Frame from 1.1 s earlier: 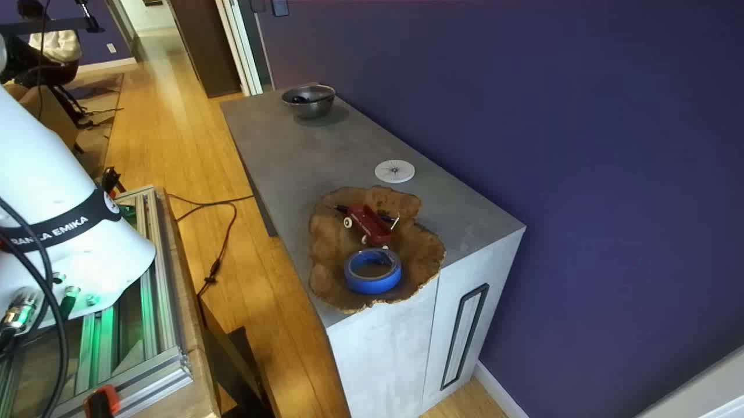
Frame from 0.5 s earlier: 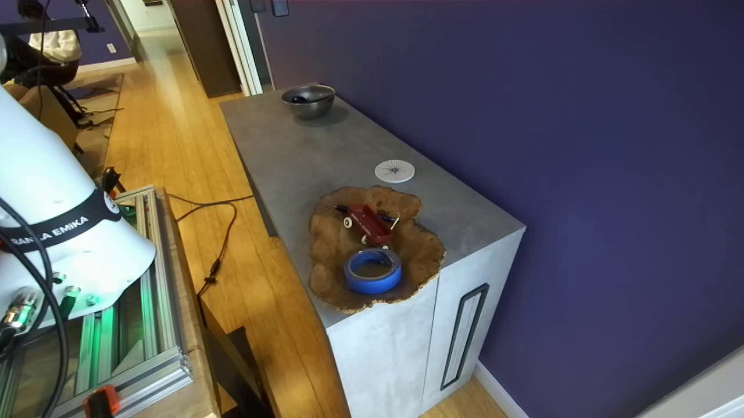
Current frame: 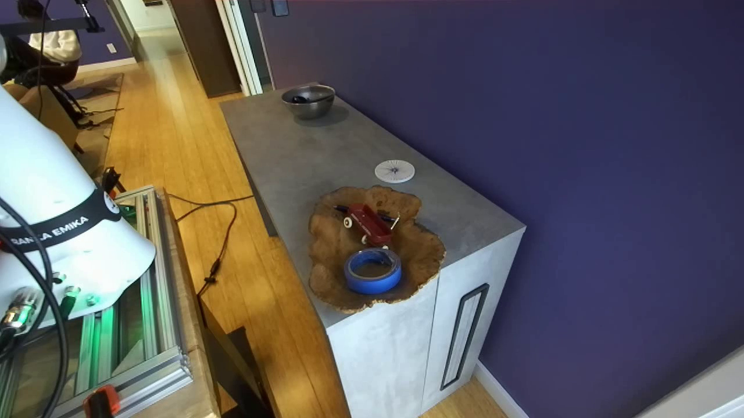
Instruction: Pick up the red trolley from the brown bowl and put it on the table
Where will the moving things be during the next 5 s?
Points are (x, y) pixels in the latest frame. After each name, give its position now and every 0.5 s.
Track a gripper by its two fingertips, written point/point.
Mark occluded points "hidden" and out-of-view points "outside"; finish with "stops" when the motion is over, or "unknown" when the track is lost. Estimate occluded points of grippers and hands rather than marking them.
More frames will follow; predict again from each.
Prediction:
red toy trolley: (370, 225) (370, 225) (370, 225) (370, 225) (370, 225) (370, 225) (370, 225) (372, 224) (374, 218) (375, 212) (365, 160)
gripper: (283, 15)/(263, 12) (283, 15)/(263, 12) (285, 38)/(272, 33) (307, 140)/(310, 118) (309, 153)/(320, 131) (338, 222)/(361, 197) (338, 233)/(365, 209) (350, 229)/(375, 209) (358, 229)/(368, 221) (365, 225)/(366, 224) (362, 167)/(362, 166)

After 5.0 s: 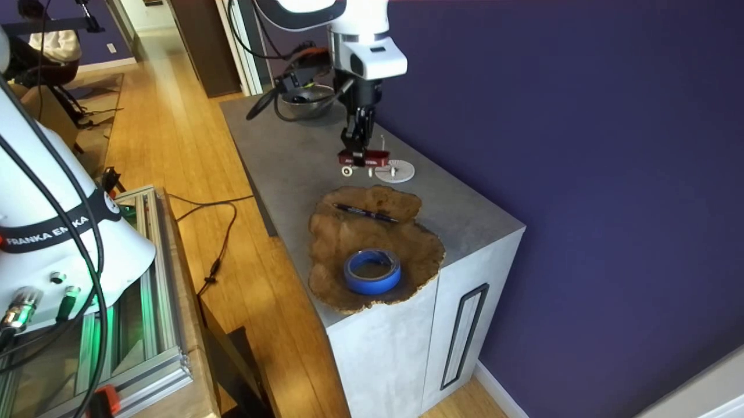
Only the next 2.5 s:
red toy trolley: (365, 160) (322, 125) (325, 120) (311, 113) (314, 127) (327, 132)
gripper: (362, 167)/(362, 166) (322, 128)/(322, 128) (325, 123)/(325, 122) (313, 116)/(312, 116) (319, 132)/(319, 131) (333, 136)/(330, 133)

